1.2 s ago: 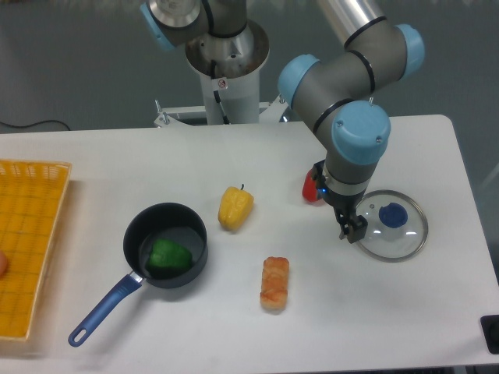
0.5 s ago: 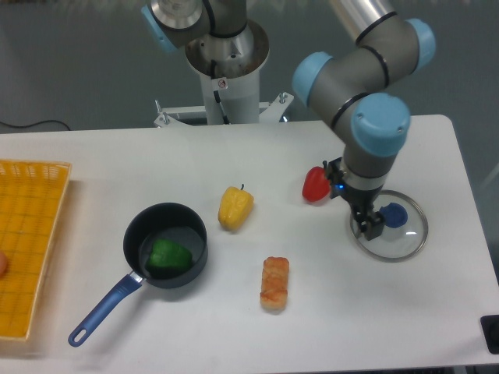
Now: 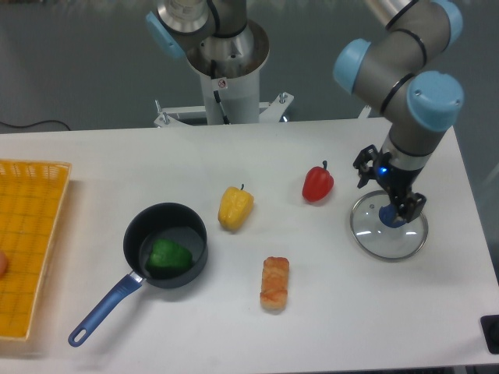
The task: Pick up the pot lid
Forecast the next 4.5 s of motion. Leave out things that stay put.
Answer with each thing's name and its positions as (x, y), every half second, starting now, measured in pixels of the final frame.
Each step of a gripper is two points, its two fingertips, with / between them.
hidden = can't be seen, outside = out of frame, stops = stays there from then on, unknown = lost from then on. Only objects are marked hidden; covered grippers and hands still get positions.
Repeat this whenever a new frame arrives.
gripper: (394, 219)/(364, 187) (411, 215)/(381, 185) (425, 218)/(395, 189) (417, 232)/(388, 203) (408, 234)/(381, 204) (406, 233)/(379, 203) (404, 231)/(380, 204) (398, 226)/(383, 209) (396, 224)/(385, 211) (399, 223)/(388, 211)

